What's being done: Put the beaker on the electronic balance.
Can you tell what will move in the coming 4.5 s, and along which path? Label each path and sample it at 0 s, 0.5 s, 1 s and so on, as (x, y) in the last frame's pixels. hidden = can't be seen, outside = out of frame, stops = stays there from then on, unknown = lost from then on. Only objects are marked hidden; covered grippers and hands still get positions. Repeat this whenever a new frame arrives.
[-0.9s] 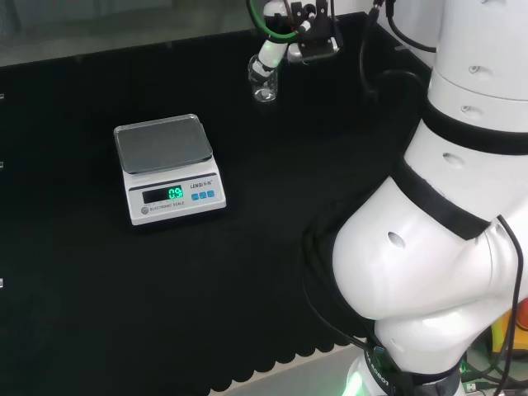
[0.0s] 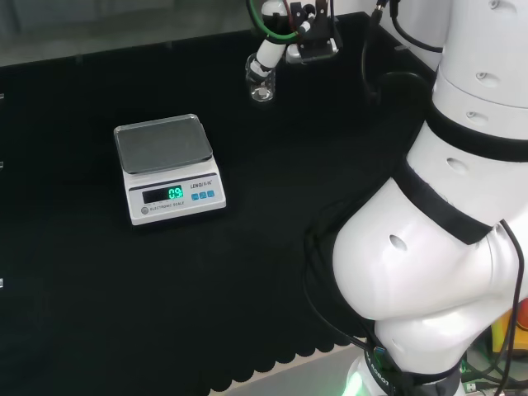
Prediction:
clear glass beaker: (261, 78) (237, 82) (213, 87) (190, 92) (171, 105) (162, 117) (159, 126) stops
robot's hand: (262, 72) (243, 69) (215, 75) (189, 85) (169, 99) (159, 112) (157, 121) (159, 124) (160, 126) (151, 114)

